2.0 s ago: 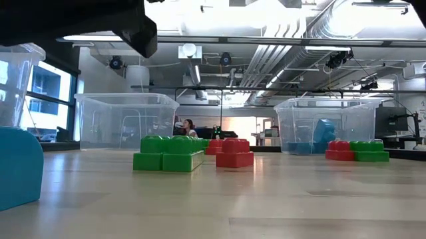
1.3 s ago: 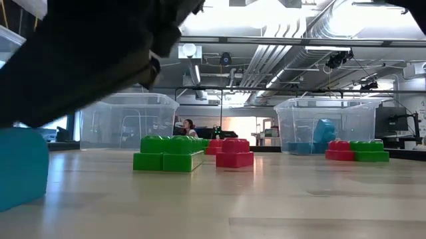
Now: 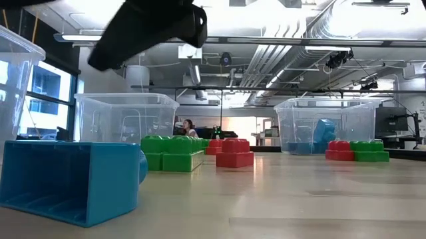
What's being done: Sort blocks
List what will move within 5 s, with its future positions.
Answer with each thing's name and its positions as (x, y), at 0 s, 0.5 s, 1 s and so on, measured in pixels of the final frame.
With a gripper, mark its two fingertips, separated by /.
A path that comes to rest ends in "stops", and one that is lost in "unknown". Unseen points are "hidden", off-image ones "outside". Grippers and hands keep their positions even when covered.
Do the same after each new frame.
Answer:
blue block: (73, 182) (74, 182) (81, 178) (80, 172) (61, 104) (126, 42) (214, 48) (269, 69) (316, 86) (324, 102) (322, 118)
robot's right gripper: (60, 35)/(96, 66) (51, 140)/(109, 151) (95, 175)/(135, 169) (109, 167)/(128, 164) (92, 108)/(93, 109) (152, 34)/(153, 35) (230, 56)/(230, 56) (301, 55)/(301, 55) (335, 86)/(336, 86) (321, 85)/(330, 84) (288, 36)/(296, 46)

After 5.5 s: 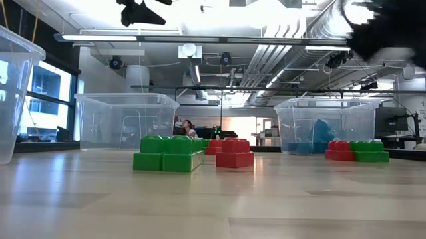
long green block: hidden hidden hidden hidden hidden hidden hidden (375, 79) (263, 21) (237, 9) (226, 1)
robot's left gripper: (165, 17)/outside (170, 13)/outside (170, 14)/outside (170, 14)/outside (170, 13)/outside (170, 13)/outside (175, 1)/outside outside (216, 2)/outside (235, 7)/outside (234, 8)/outside
robot's right gripper: outside outside outside outside outside outside outside (356, 87)/(356, 87) (264, 12)/(264, 12) (241, 2)/(241, 2) outside

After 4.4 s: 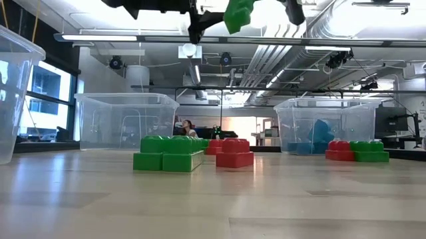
long green block: (240, 11) (226, 1) (226, 3) (207, 21) (154, 59) (134, 96) (135, 136) (135, 144) stops
long green block: (183, 154) (183, 154) (183, 154) (183, 154) (183, 154) (183, 154) (183, 154) (183, 154) (183, 154) (183, 154) (185, 125)
green block: (152, 154) (152, 154) (152, 154) (152, 154) (152, 154) (152, 154) (152, 154) (152, 154) (152, 154) (152, 154) (136, 153)
robot's left gripper: (235, 6)/outside (234, 9)/outside outside (230, 2)/outside (150, 61)/(153, 60) (127, 84)/(137, 83) (149, 39)/(156, 17) (142, 60)/(156, 35) (179, 115)/(204, 103) (179, 145)/(207, 139) (182, 157)/(195, 156)
robot's right gripper: (242, 2)/(242, 2) outside outside outside outside outside/(249, 3) outside/(248, 1) outside/(252, 8) (252, 0)/(260, 20) (255, 6)/(263, 25) (256, 7)/(264, 25)

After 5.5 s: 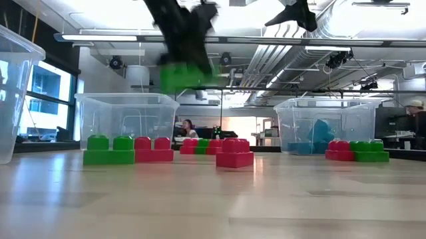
long green block: (188, 77) (165, 103) (141, 129) (127, 144) stops
green block: (109, 151) (109, 151) (109, 151) (109, 151) (108, 150) (100, 141) (129, 77) (150, 66) (151, 134) (152, 143) (152, 143)
robot's left gripper: (201, 75)/(206, 71) (138, 64)/(142, 64) (138, 68)/(151, 62) (128, 58)/(124, 44) (118, 136)/(110, 135) (105, 158)/(98, 160) (132, 63)/(130, 60) (144, 72)/(149, 73) (150, 59)/(159, 54) (142, 24)/outside outside
robot's right gripper: (256, 7)/(264, 26) (254, 10)/(264, 27) (254, 10)/(264, 27) (255, 11)/(264, 28) (255, 11)/(265, 29) (256, 12)/(265, 29) (257, 16)/(267, 32) (257, 17)/(267, 32) (254, 22)/(264, 38) (251, 18)/(261, 35) (281, 32)/(294, 48)

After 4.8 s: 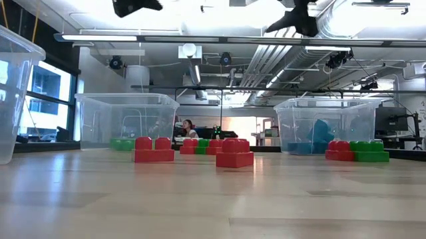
green block: (373, 151) (373, 151) (373, 151) (373, 151) (372, 152) (372, 152) (371, 153) (366, 127) (277, 31) hidden hidden
green block: (363, 151) (363, 151) (363, 151) (363, 151) (359, 151) (349, 151) (339, 152) stops
red block: (339, 151) (339, 151) (339, 151) (339, 151) (336, 151) (327, 151) (318, 151) stops
robot's left gripper: (160, 2)/outside outside outside (160, 3)/outside outside outside outside outside outside outside outside
robot's right gripper: (256, 11)/(265, 31) (343, 73)/(364, 76) (380, 127)/(405, 125) (364, 132)/(377, 130) (357, 151)/(370, 148) (359, 152)/(374, 150) (370, 163)/(386, 161) (388, 151)/(390, 151) (280, 44)/(280, 44) outside outside

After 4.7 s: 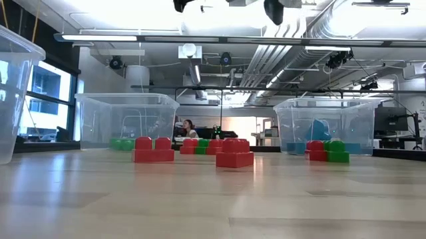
green block: hidden hidden hidden hidden (210, 1) (138, 69) (131, 134) stops
robot's left gripper: outside outside outside outside outside (138, 61)/(142, 61) (130, 82)/(140, 81) (160, 14)/outside outside outside outside
robot's right gripper: outside outside outside outside outside outside/(237, 7) (231, 2)/(239, 17) (225, 75)/(232, 80) (215, 119)/(215, 119) (214, 134)/(214, 134) (205, 144)/(205, 144)

